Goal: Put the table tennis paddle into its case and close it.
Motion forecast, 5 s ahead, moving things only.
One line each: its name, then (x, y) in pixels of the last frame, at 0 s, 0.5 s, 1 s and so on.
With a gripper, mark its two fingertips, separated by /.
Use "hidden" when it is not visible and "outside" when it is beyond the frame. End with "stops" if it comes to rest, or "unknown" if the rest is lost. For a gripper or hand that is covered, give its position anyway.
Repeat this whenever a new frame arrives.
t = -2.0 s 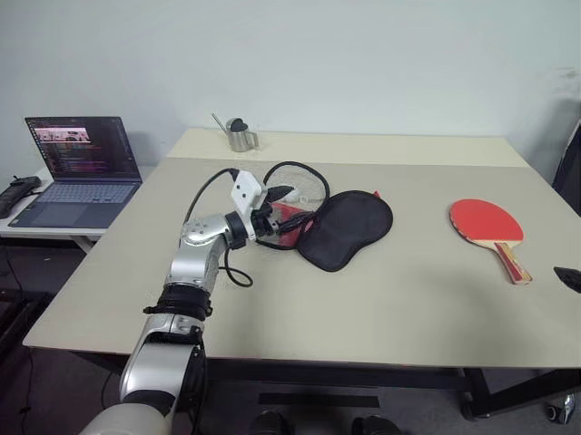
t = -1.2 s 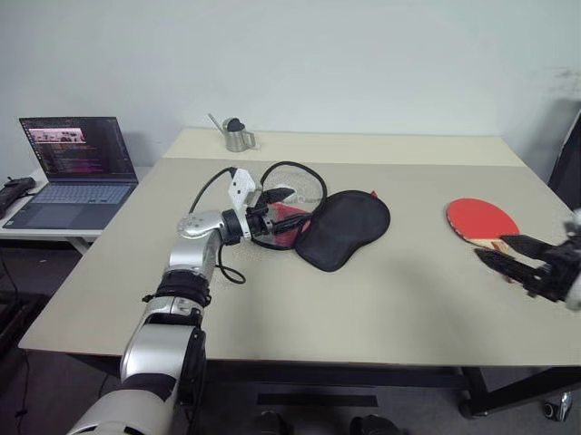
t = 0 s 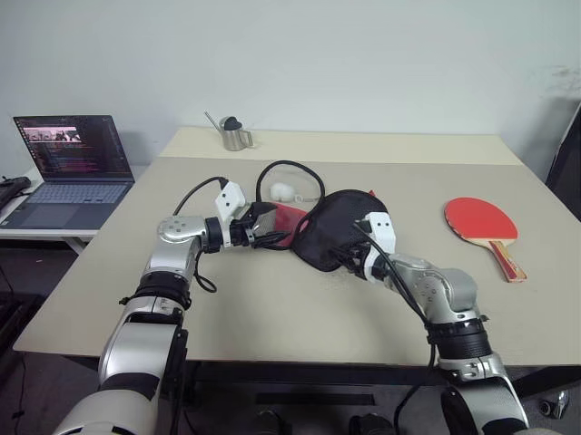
red table tennis paddle: (484, 228) (484, 228) (484, 228) (479, 227) (472, 224) stops
red and black paddle case: (319, 218) (319, 218) (319, 218) (316, 218) (309, 217) (316, 227) (323, 249) (328, 269) (348, 271) stops
white plush keychain: (282, 192) (282, 192) (282, 192) (281, 192) (271, 192) (274, 195) (281, 203) (282, 213) (289, 218) stops
left gripper: (278, 207)/(291, 233) (279, 207)/(292, 234) (281, 208)/(294, 234) (281, 207)/(295, 233) (281, 207)/(295, 233) (282, 219)/(291, 248) (289, 231)/(293, 262) (296, 240)/(298, 273) (304, 236)/(307, 269) (306, 233)/(310, 265) (305, 220)/(312, 251)
right gripper: (330, 252)/(350, 232) (336, 253)/(352, 231) (332, 258)/(348, 234) (330, 253)/(344, 232) (333, 248)/(340, 240) (357, 251)/(363, 245) (376, 269)/(381, 263) (389, 284)/(394, 278) (415, 267)/(420, 262) (423, 264)/(428, 259) (420, 254)/(446, 246)

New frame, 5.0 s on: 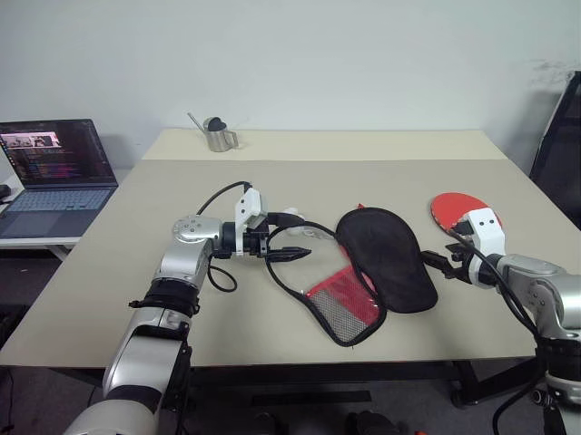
red table tennis paddle: (472, 224) (474, 225) (476, 226) (475, 226) (471, 227) (466, 237) (461, 246) (445, 248) (415, 244) (385, 239) (378, 239)
left gripper: (305, 220)/(312, 251) (305, 211)/(314, 241) (318, 209)/(326, 239) (333, 206)/(341, 236) (333, 205)/(341, 236) (333, 205)/(341, 236) (333, 206)/(341, 236) (328, 207)/(337, 238) (319, 211)/(327, 242) (309, 215)/(318, 246) (305, 217)/(312, 248)
right gripper: (420, 254)/(446, 246) (431, 252)/(459, 243) (494, 259)/(523, 236) (487, 259)/(509, 236) (481, 263)/(496, 242) (474, 272)/(488, 251) (466, 276)/(482, 255) (449, 274)/(465, 254) (420, 272)/(433, 254) (390, 269)/(402, 253) (383, 270)/(394, 255)

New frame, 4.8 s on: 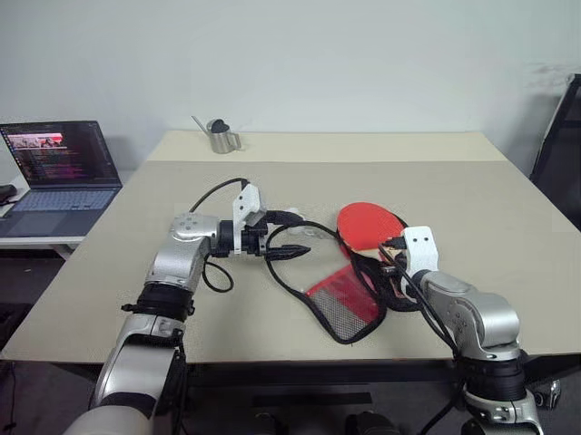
red table tennis paddle: (376, 238) (380, 241) (383, 245) (384, 249) (384, 249) (385, 250) (387, 251) (389, 252) stops
red and black paddle case: (352, 270) (352, 270) (352, 271) (352, 272) (352, 272) (353, 273) (354, 274) (359, 273) (392, 250) (394, 257) (395, 261)
left gripper: (304, 218)/(311, 249) (307, 216)/(314, 247) (309, 214)/(316, 245) (308, 213)/(316, 244) (297, 213)/(307, 243) (275, 228)/(286, 255) (253, 243)/(264, 267) (296, 247)/(306, 272) (381, 221)/(394, 253) (349, 213)/(360, 244) (332, 207)/(341, 239)
right gripper: (380, 269)/(391, 254) (387, 272)/(397, 256) (391, 276)/(403, 259) (390, 275)/(404, 257) (382, 260)/(407, 243) (383, 257)/(412, 241) (383, 255)/(417, 239) (391, 251)/(424, 236) (430, 244)/(468, 230) (431, 255)/(465, 245) (425, 263)/(456, 256)

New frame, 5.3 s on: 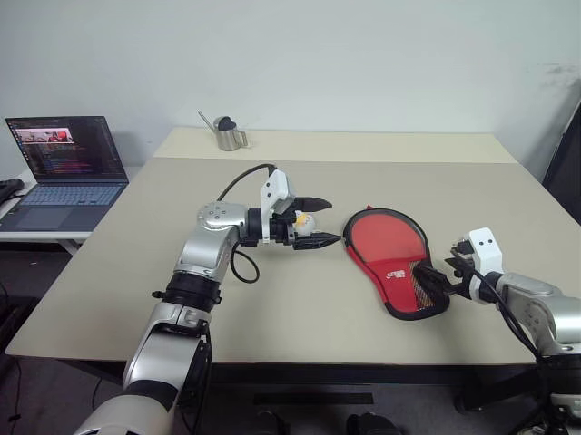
red table tennis paddle: (393, 251) (387, 250) (383, 252) (369, 254) (366, 269) (365, 282) (372, 283) stops
red and black paddle case: (395, 261) (390, 259) (386, 259) (371, 260) (368, 277) (367, 291) (375, 292) stops
white plush keychain: (302, 223) (299, 224) (296, 224) (290, 224) (294, 224) (298, 224) (301, 226) (301, 227) (302, 227) (304, 226) (307, 226)
left gripper: (333, 206)/(342, 237) (331, 206)/(340, 239) (317, 219)/(324, 251) (300, 250)/(302, 281) (299, 263)/(297, 297) (299, 274)/(294, 311) (302, 276)/(296, 313) (306, 274)/(301, 310) (307, 247)/(312, 278) (297, 204)/(315, 228) (301, 207)/(320, 232)
right gripper: (417, 266)/(445, 260) (409, 266)/(434, 260) (406, 268)/(422, 265) (389, 276)/(397, 270) (390, 299)/(398, 291) (393, 314)/(403, 306) (407, 305)/(424, 302) (399, 286)/(433, 282) (367, 273)/(401, 260) (352, 268)/(382, 257) (353, 266)/(380, 258)

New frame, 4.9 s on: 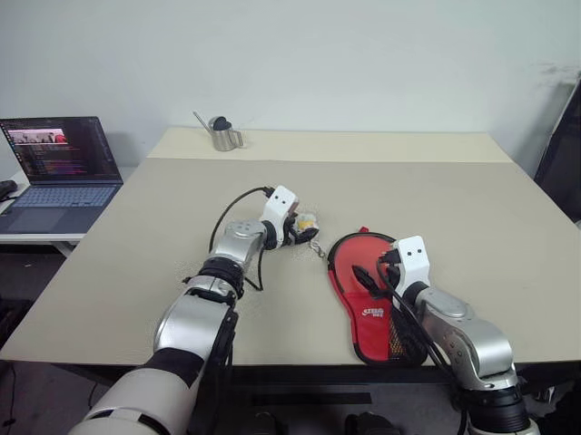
white plush keychain: (306, 226) (312, 227) (312, 229) (318, 232) (340, 222) (346, 222) (359, 223) hidden hidden hidden (369, 236)
left gripper: (300, 205)/(320, 230) (308, 216)/(320, 238) (307, 220)/(317, 237) (311, 225)/(321, 239) (334, 218)/(341, 230) (343, 218)/(349, 229) (357, 218)/(362, 229) (373, 218)/(376, 228) (379, 219)/(382, 228) (377, 228)/(380, 240) (364, 199)/(379, 217)
right gripper: (352, 266)/(379, 257) (354, 269)/(381, 261) (355, 275)/(382, 266) (348, 268)/(375, 259) (349, 270)/(375, 263) (350, 275)/(377, 268) (353, 281)/(380, 274) (352, 289)/(380, 281) (351, 293)/(380, 287) (349, 294)/(379, 288) (349, 287)/(376, 279)

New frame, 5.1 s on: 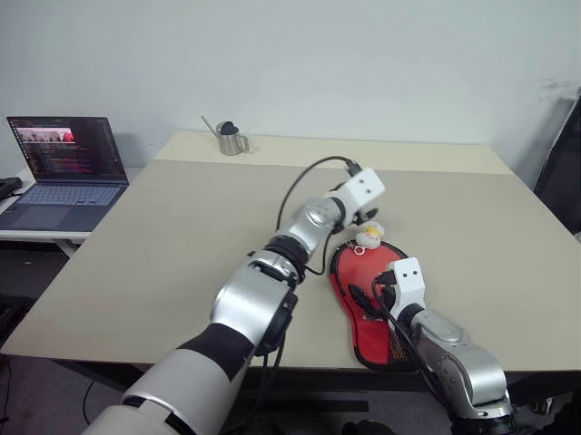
white plush keychain: (369, 236) (369, 236) (367, 236) (365, 235) (365, 235) (365, 235) (364, 236) (367, 237) (376, 235) (390, 222) (402, 211)
left gripper: (360, 191)/(379, 210) (338, 208)/(349, 230) (360, 259)/(363, 291) (369, 275)/(373, 303) (371, 279)/(378, 308) (369, 281)/(376, 312) (370, 277)/(378, 307) (374, 263)/(383, 293) (373, 265)/(382, 294) (375, 267)/(384, 296) (376, 269)/(385, 298)
right gripper: (349, 285)/(376, 277) (357, 302)/(387, 287) (409, 266)/(442, 249) (418, 240)/(452, 227) (374, 215)/(404, 206) (358, 225)/(385, 220) (350, 228)/(373, 223) (356, 225)/(371, 221) (368, 224)/(380, 220) (378, 219)/(389, 212) (386, 216)/(397, 206)

